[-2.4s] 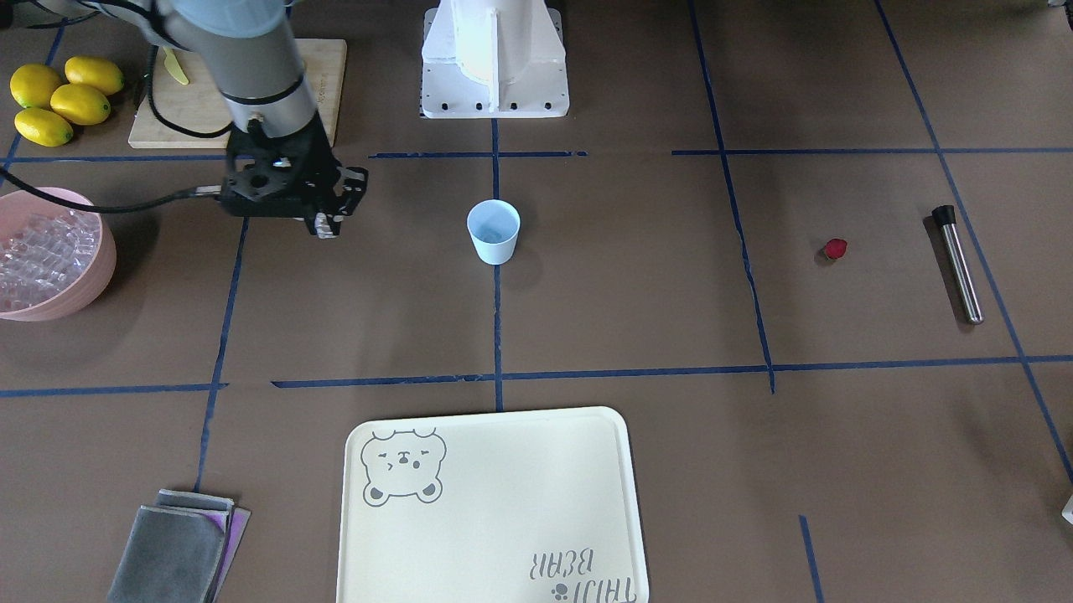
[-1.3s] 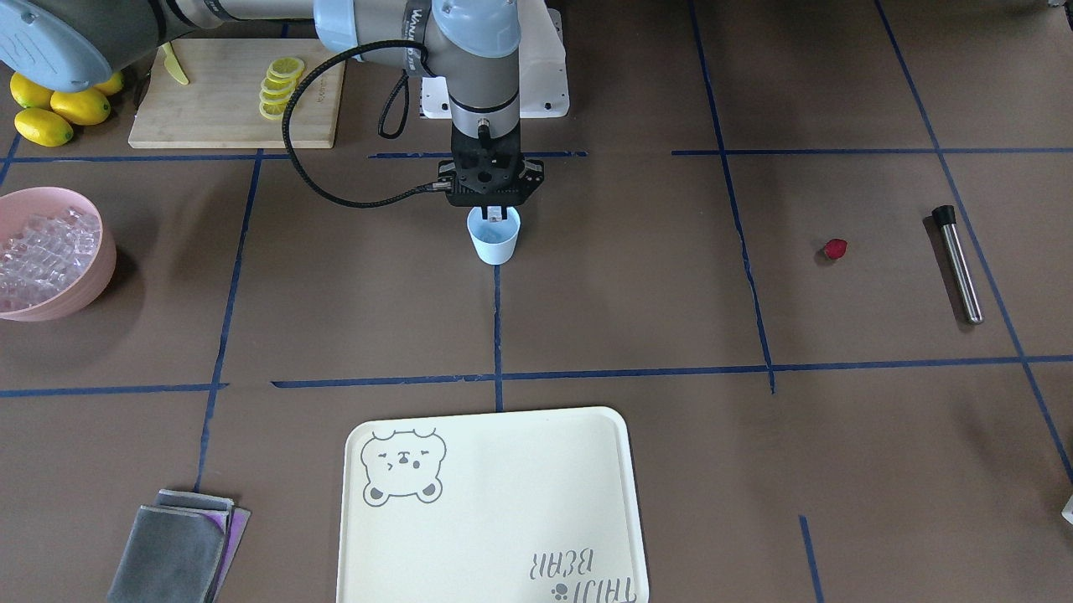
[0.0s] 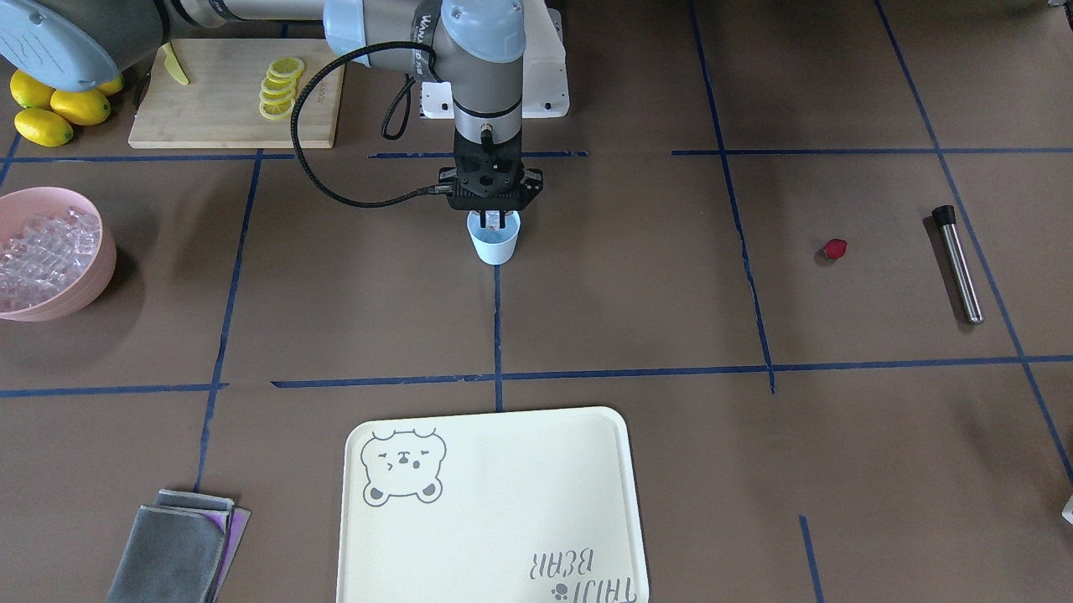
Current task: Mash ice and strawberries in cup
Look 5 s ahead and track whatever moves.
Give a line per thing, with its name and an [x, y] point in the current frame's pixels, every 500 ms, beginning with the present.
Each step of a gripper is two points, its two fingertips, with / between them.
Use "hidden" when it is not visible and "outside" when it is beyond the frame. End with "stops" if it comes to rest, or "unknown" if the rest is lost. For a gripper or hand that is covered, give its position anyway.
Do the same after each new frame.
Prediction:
robot's left gripper: outside outside outside outside outside [1048, 209]/[988, 208] [927, 222]/[874, 224] [877, 234]/[826, 237] [869, 245]/[819, 248] [861, 245]/[814, 249] [857, 245]/[814, 248]
robot's right gripper: [499, 222]/[485, 222] [501, 221]/[483, 221] [511, 219]/[473, 218] [523, 212]/[462, 211] [506, 203]/[442, 202] [384, 237]/[311, 238] [219, 270]/[134, 279] [107, 272]/[16, 286] [32, 260]/outside [13, 258]/outside [11, 258]/outside

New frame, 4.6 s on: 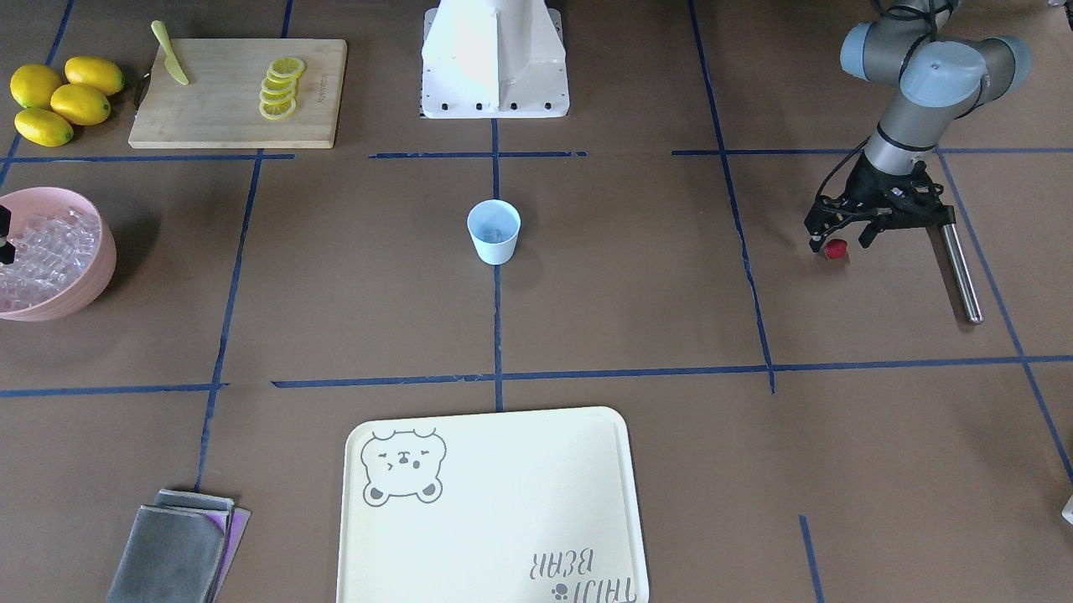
red strawberry: [833, 250] [833, 250] [829, 244] [823, 236] [807, 226] [693, 207] [603, 199] [525, 196] [498, 201] [490, 208] [495, 218]
robot's left gripper: [860, 245]/[814, 248] [855, 246]/[816, 249] [851, 248]/[819, 250] [842, 247]/[825, 248] [819, 229]/[801, 230] [712, 218]/[692, 220] [596, 197]/[577, 199] [534, 195]/[515, 198] [501, 192]/[482, 194] [494, 211]/[475, 213] [499, 214]/[479, 216]
robot's right gripper: [12, 258]/outside [11, 258]/outside [11, 258]/outside [11, 255]/outside outside outside outside stops

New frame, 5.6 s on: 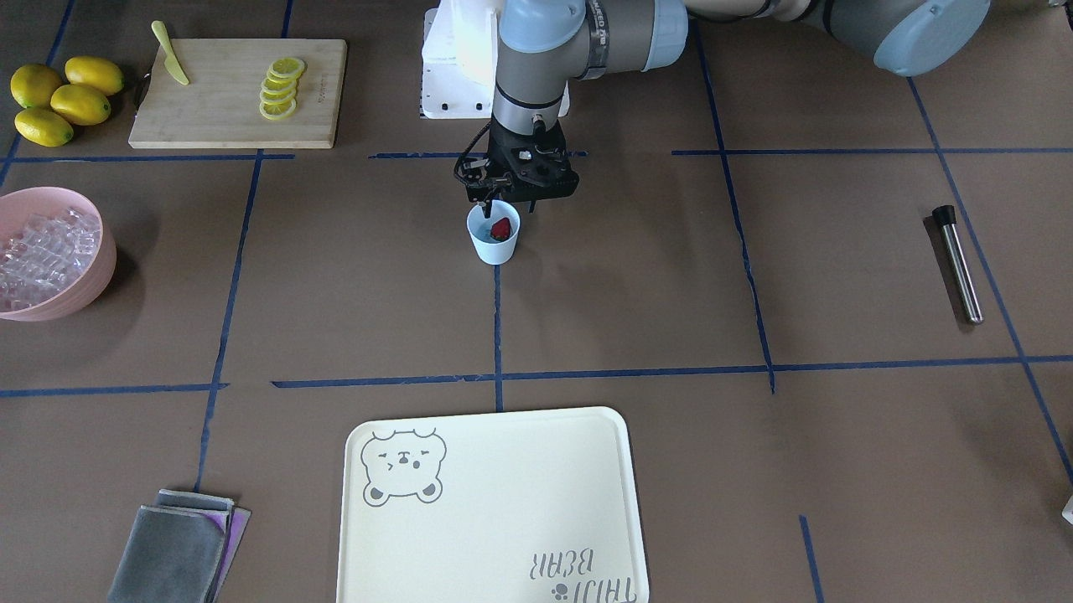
robot's left gripper: [525, 209]/[488, 213] [532, 205]/[482, 210] [603, 215]/[541, 219] [795, 258]/[727, 258] [966, 278]/[897, 277] [1012, 307]/[951, 303] [1022, 291]/[964, 290] [1019, 284]/[964, 289] [1011, 288]/[957, 292] [995, 288]/[942, 290] [995, 286]/[943, 289]

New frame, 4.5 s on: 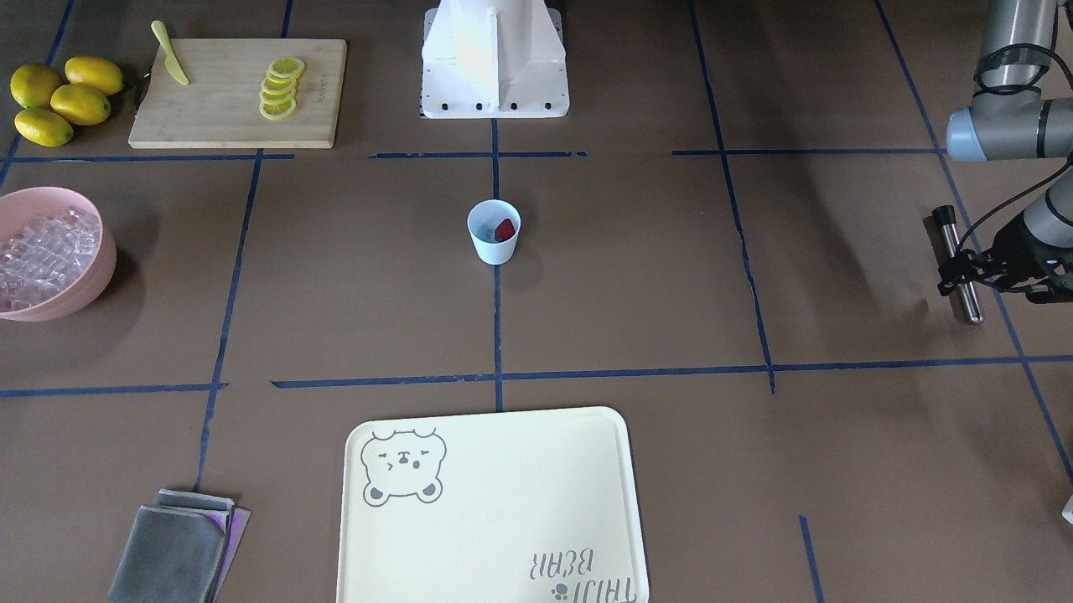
steel muddler with black tip: [957, 263] [957, 263] [957, 263] [954, 263] [948, 263] [909, 281] [862, 303] [789, 302] [650, 245] [580, 216] [555, 204]
robot's left gripper: [996, 288]/[942, 291] [995, 286]/[943, 289] [986, 288]/[947, 290] [972, 290]/[956, 291] [958, 289]/[942, 288] [991, 293]/[971, 289] [941, 316]/[916, 309] [802, 314]/[777, 303] [676, 254]/[656, 237] [562, 223]/[548, 203] [538, 203]/[525, 182]

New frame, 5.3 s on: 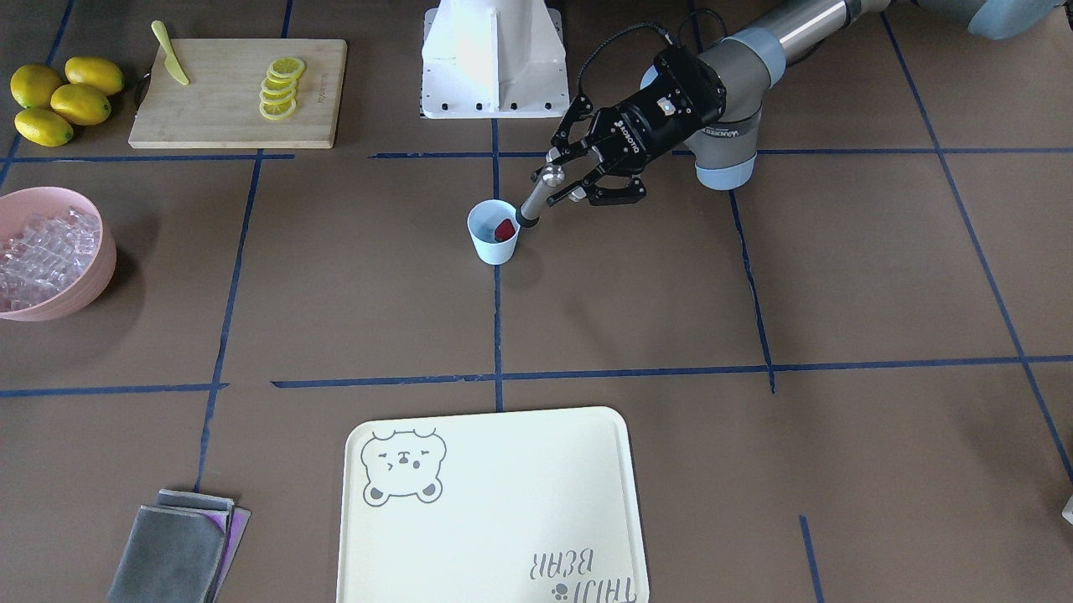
steel muddler with black tip: [540, 196] [550, 194] [536, 185] [519, 174] [501, 163] [495, 169] [491, 180] [488, 191] [491, 200] stops
robot's left gripper: [546, 201]/[533, 181] [563, 191]/[545, 174] [530, 170]/[513, 155] [509, 159]/[493, 145] [504, 155]/[488, 141] [495, 155]/[478, 141] [488, 175]/[471, 162] [492, 186]/[475, 173] [495, 198]/[479, 184] [498, 208]/[482, 195] [499, 210]/[483, 197]

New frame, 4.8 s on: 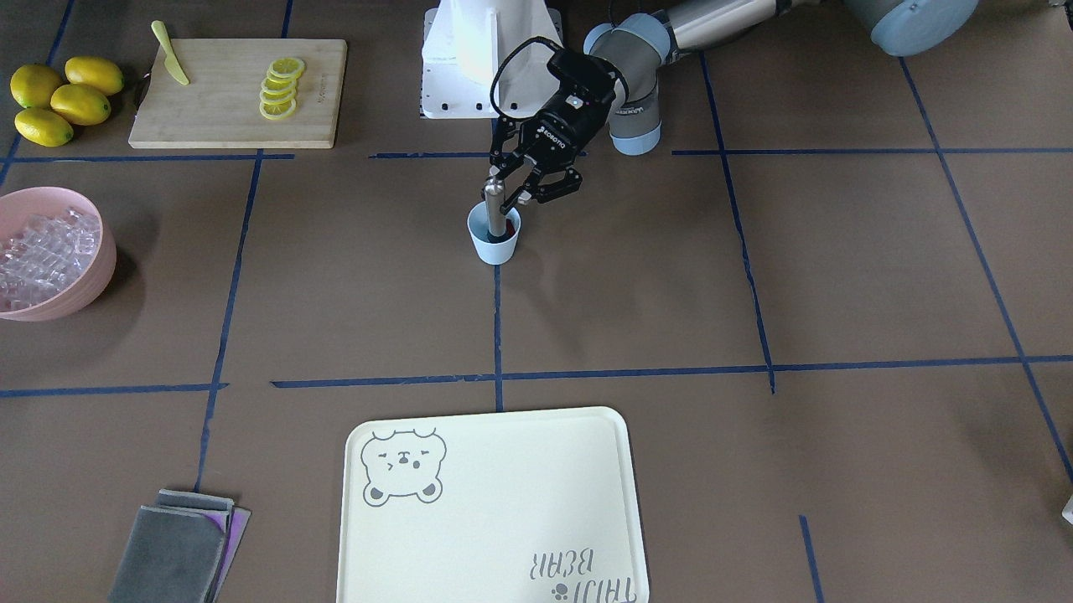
steel muddler with black tip: [496, 213] [500, 191] [513, 177] [544, 181] [645, 234] [742, 258] [829, 252] [917, 246] [952, 246] [969, 248] [968, 252]
robot's left gripper: [499, 210]/[483, 197] [500, 202]/[484, 188] [512, 157]/[494, 141] [552, 180]/[533, 163] [663, 257]/[645, 241] [768, 293]/[753, 283] [875, 289]/[861, 285] [945, 276]/[929, 274] [977, 268]/[958, 268] [991, 273]/[973, 274] [978, 281]/[960, 281]

